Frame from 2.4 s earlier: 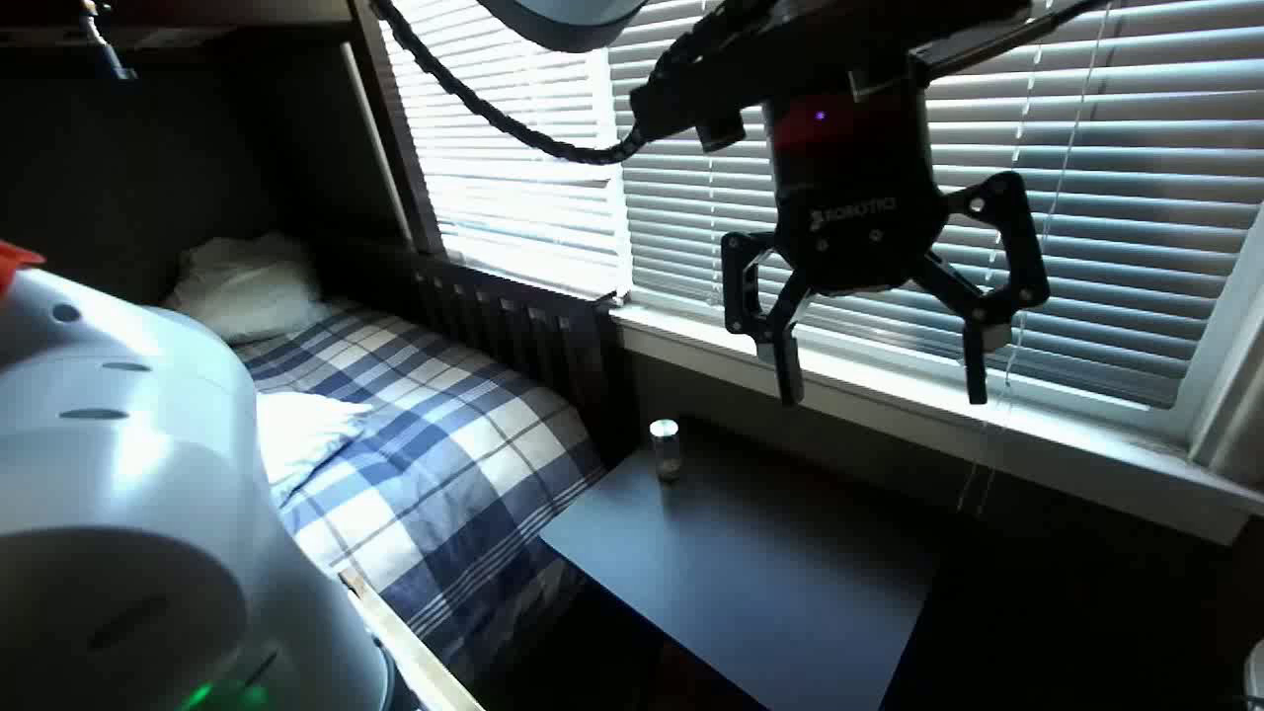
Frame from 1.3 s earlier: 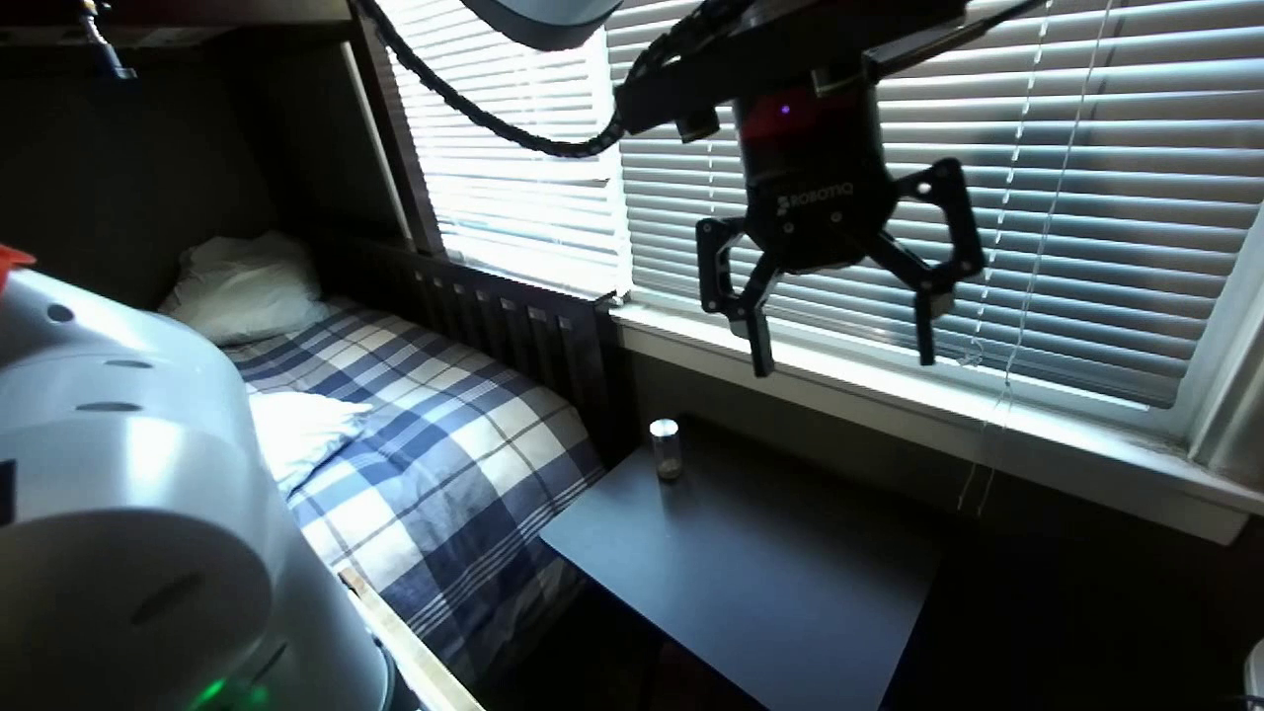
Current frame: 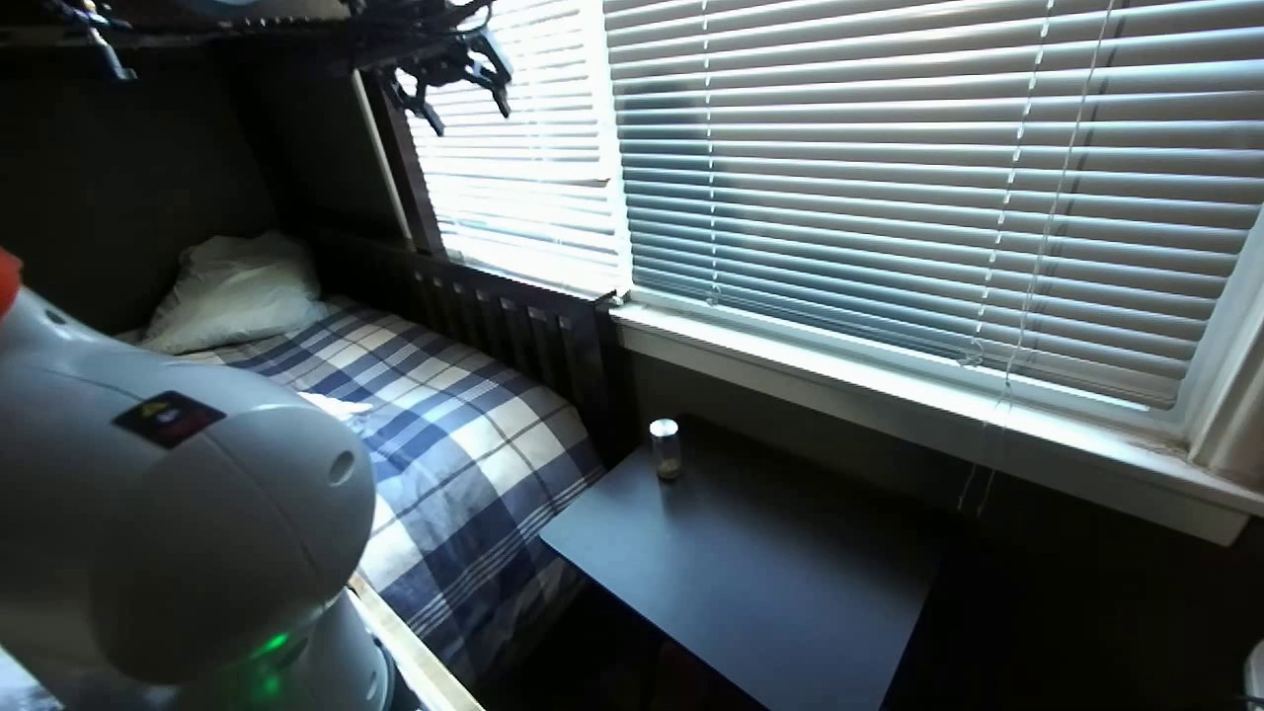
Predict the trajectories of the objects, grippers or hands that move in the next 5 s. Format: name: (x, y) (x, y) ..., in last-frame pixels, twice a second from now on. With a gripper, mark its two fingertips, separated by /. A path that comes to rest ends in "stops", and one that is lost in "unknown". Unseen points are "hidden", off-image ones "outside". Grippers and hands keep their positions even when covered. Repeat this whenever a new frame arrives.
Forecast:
gripper: (508, 116)/(448, 134) (476, 31)/(419, 47) (477, 33)/(420, 49) (485, 5)/(428, 20) outside outside outside outside outside outside outside

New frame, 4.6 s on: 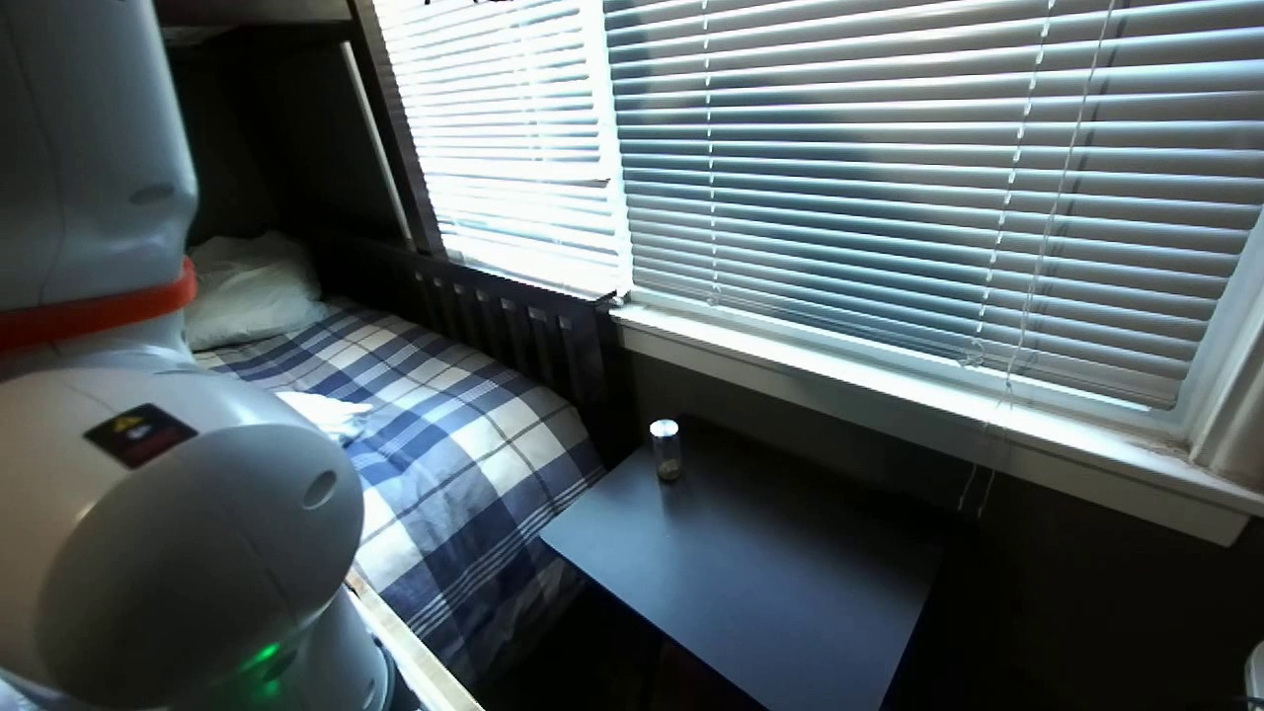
white slatted window blind: (510, 130) (510, 130) (510, 130) (510, 130) (510, 130) (509, 128) (504, 114) (498, 98) (494, 83) stops
white blind pull cord: (537, 150) (537, 150) (537, 150) (536, 150) (529, 151) (524, 157) (529, 172) (530, 188) (527, 201) stops
gripper: outside outside (530, 2)/(500, 5) (514, 7)/(513, 8) (501, 16)/(500, 16) (495, 41)/(494, 41) (500, 101)/(500, 101) (497, 159)/(496, 158) (498, 195)/(497, 194) (498, 190)/(498, 190) (505, 209)/(504, 209)

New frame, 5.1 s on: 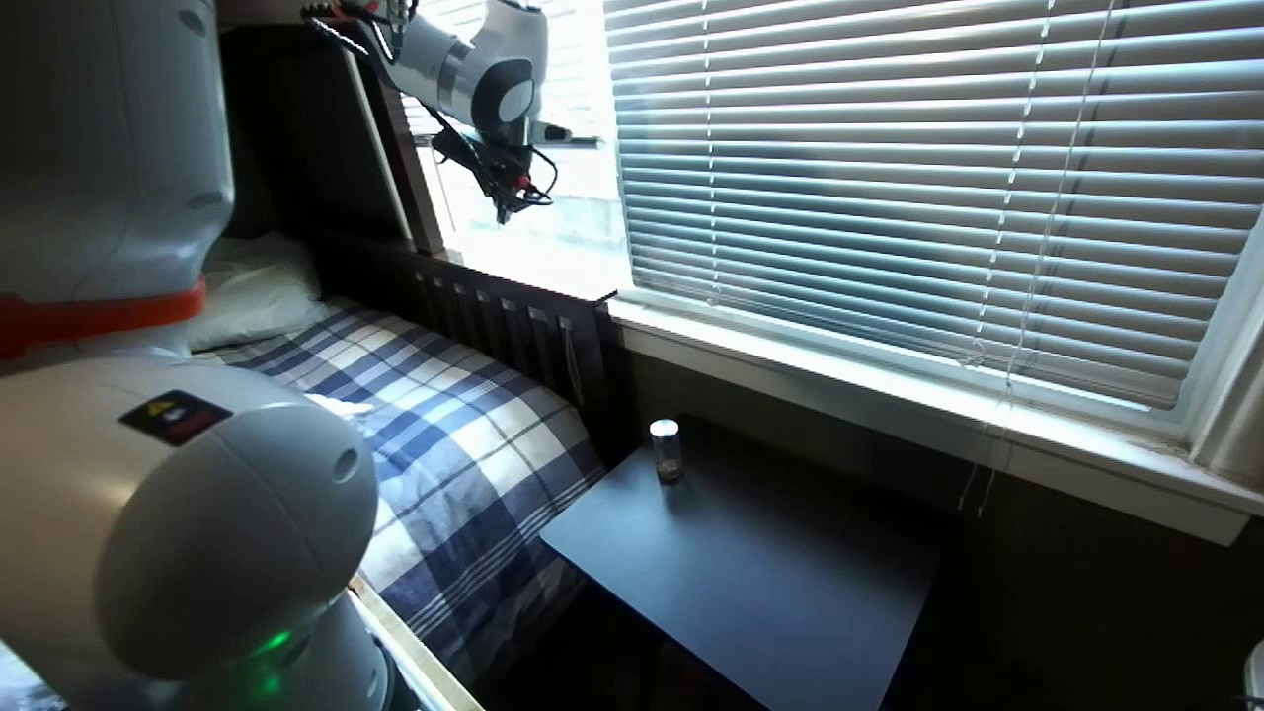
white slatted window blind: (492, 69) (487, 46) (484, 31) (482, 27) (483, 33) (486, 44) (486, 45) (478, 31) (471, 16) stops
white blind pull cord: (525, 213) (515, 230) (508, 244) (512, 248) (512, 242) (514, 235) (523, 237) (532, 256) (540, 276) (547, 269) (552, 257)
gripper: (505, 223)/(504, 222) (501, 271)/(500, 271) (495, 303)/(494, 302) (501, 307)/(500, 306) (505, 294)/(504, 293) (507, 274)/(507, 273) (523, 276)/(522, 276) (542, 302)/(542, 301) (544, 350)/(543, 349) (561, 342)/(560, 341) (559, 309)/(558, 308)

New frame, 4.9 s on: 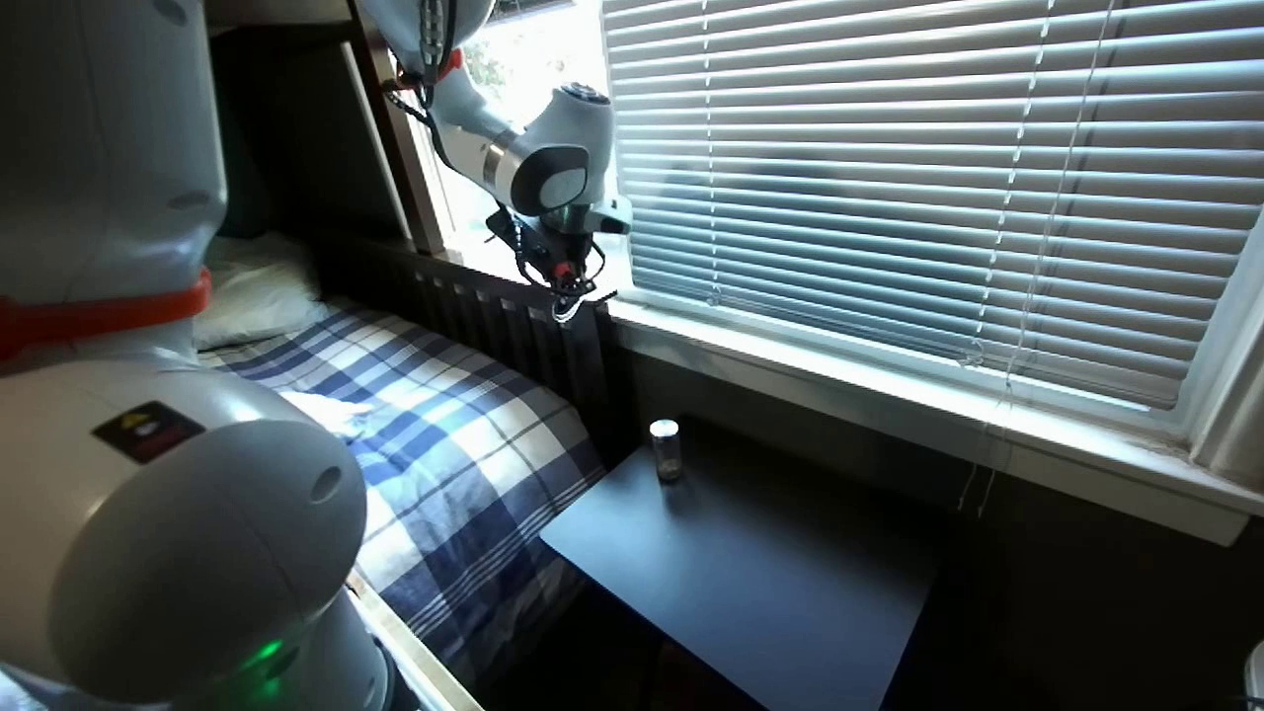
white blind pull cord: (553, 259) (544, 241) (533, 219) (533, 208) stops
gripper: (560, 310)/(560, 310) (564, 287)/(545, 275) (543, 205)/(498, 194) (518, 116)/(471, 116) (501, 53)/(453, 60) (500, 49)/(452, 55) outside outside outside outside outside

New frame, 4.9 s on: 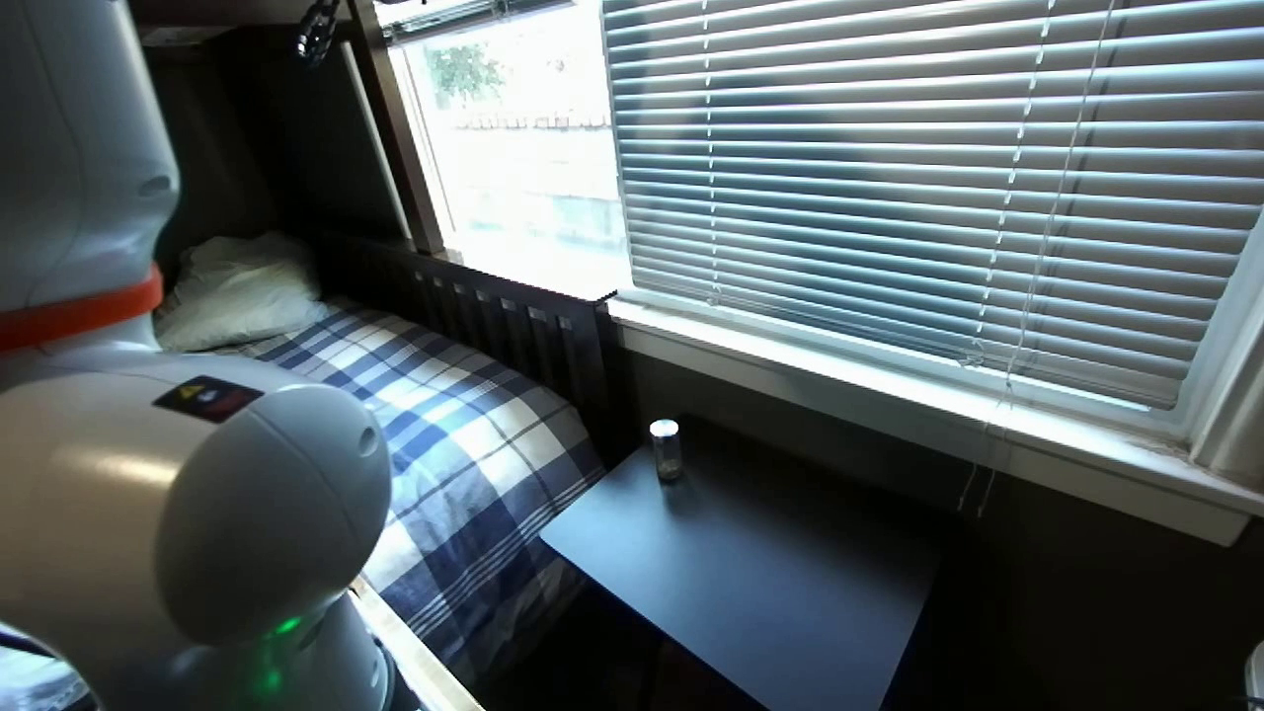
white blind pull cord: (533, 205) (533, 205) (533, 205) (533, 205) (532, 205) (530, 205) (526, 208) (527, 220) (527, 228) stops
gripper: outside outside outside outside outside outside (503, 8)/(502, 8) (508, 76)/(506, 76) (522, 127)/(521, 126) stops

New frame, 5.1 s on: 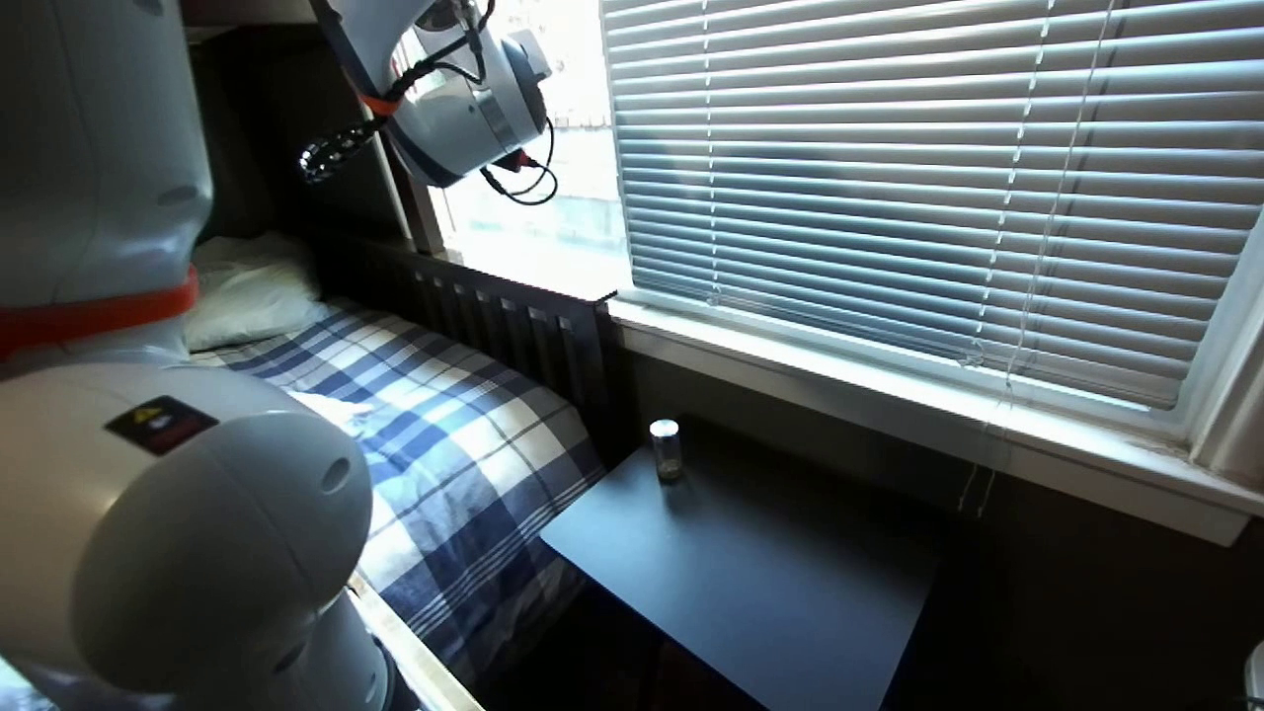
white blind pull cord: (527, 237) (529, 256) (526, 276) (525, 295) (525, 296) (531, 292) (551, 282) (560, 275) (552, 265) (542, 243) (536, 224)
gripper: (519, 137)/(518, 137) (532, 179)/(531, 178) (538, 219)/(536, 218) (542, 250)/(541, 249) (541, 251)/(540, 251) (546, 245)/(544, 244) (576, 230)/(574, 229) (580, 225)/(578, 224) (569, 226)/(546, 212) (547, 168)/(501, 149) (513, 96)/(461, 84)

